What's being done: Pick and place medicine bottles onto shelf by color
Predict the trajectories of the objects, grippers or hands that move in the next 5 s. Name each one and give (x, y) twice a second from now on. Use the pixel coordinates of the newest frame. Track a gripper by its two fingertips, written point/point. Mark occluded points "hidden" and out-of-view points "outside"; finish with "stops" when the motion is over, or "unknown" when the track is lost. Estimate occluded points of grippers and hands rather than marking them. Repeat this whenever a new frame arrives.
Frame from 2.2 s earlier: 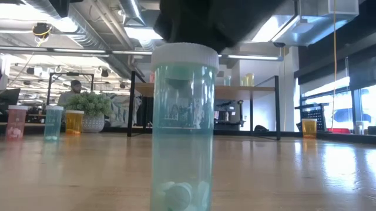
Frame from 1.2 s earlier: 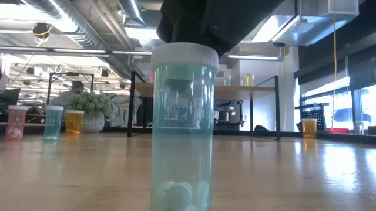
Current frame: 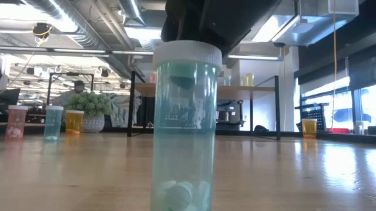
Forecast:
teal pill bottle with white cap: (184, 131) (180, 130) (176, 130) (172, 130) (169, 131) (165, 124) (165, 82) (166, 40) (172, 33) (179, 35) (187, 38)
robot's right gripper: (214, 35)/(183, 79) (196, 47)/(176, 84) (190, 47)/(170, 86) (185, 65)/(164, 100) (174, 75)/(162, 97) (170, 76)/(162, 98) (177, 48)/(171, 70) (166, 11)/(165, 32) outside/(162, 7) (178, 27)/(180, 35) (185, 29)/(188, 34)

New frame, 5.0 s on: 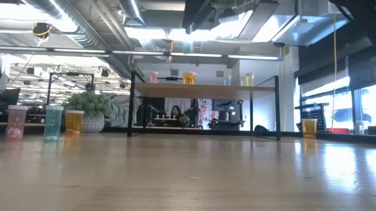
teal pill bottle with white cap: (187, 38) (207, 35) (220, 46) (226, 55) (223, 56) (219, 56) (223, 59) (225, 62) stops
robot's right gripper: (185, 29)/(188, 34) (204, 25)/(208, 28) (219, 41)/(224, 43) (221, 54)/(225, 55) (219, 52)/(224, 53) (215, 52)/(220, 53) (219, 56)/(224, 56) stops

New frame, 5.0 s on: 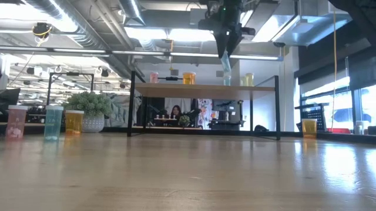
teal pill bottle with white cap: (226, 61) (224, 60) (221, 66) (217, 76) (216, 76) (216, 76) (216, 76) (215, 75) (212, 73) (207, 72) (206, 76)
robot's right gripper: (220, 58)/(226, 58) (217, 56)/(223, 56) (219, 62)/(224, 62) (213, 73)/(219, 73) (212, 73)/(218, 73) (211, 73)/(217, 74) (211, 73)/(217, 74) (211, 74)/(217, 74) (209, 69)/(215, 70) (201, 67)/(208, 69) (201, 72)/(208, 74)

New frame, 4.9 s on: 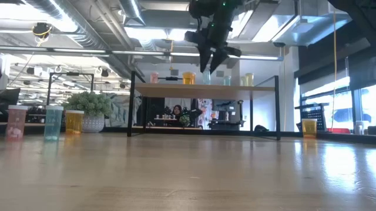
robot's right gripper: (202, 72)/(209, 74) (198, 71)/(205, 73) (198, 71)/(205, 73) (197, 74)/(204, 76) (197, 76)/(204, 78) (197, 76)/(204, 78) (195, 76)/(204, 78) (194, 75)/(204, 78) (193, 68)/(203, 71) (200, 55)/(209, 59) (205, 20)/(213, 26)

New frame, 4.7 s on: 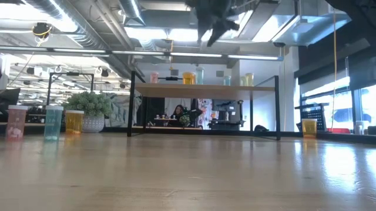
robot's left gripper: outside outside (112, 5)/outside (113, 8)/(115, 4) (113, 9)/(116, 5) (113, 12)/(117, 9) stops
robot's right gripper: (199, 42)/(208, 46) (208, 14)/(216, 21) (209, 12)/(211, 20) (200, 38)/(202, 44) (200, 56)/(201, 60) (202, 61)/(203, 65) (201, 66)/(202, 70) (201, 69)/(202, 73) stops

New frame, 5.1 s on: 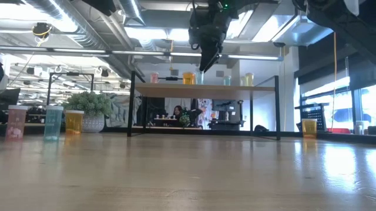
teal pill bottle with white cap: (200, 77) (206, 77) (210, 77) (211, 76) (215, 77) (219, 78) stops
robot's right gripper: (201, 71)/(202, 74) (209, 73)/(209, 75) (216, 74)/(216, 76) (218, 71)/(219, 73) (223, 65)/(224, 67) (222, 64)/(223, 66) (219, 61)/(220, 65) (216, 67)/(218, 72) (219, 69)/(220, 73) stops

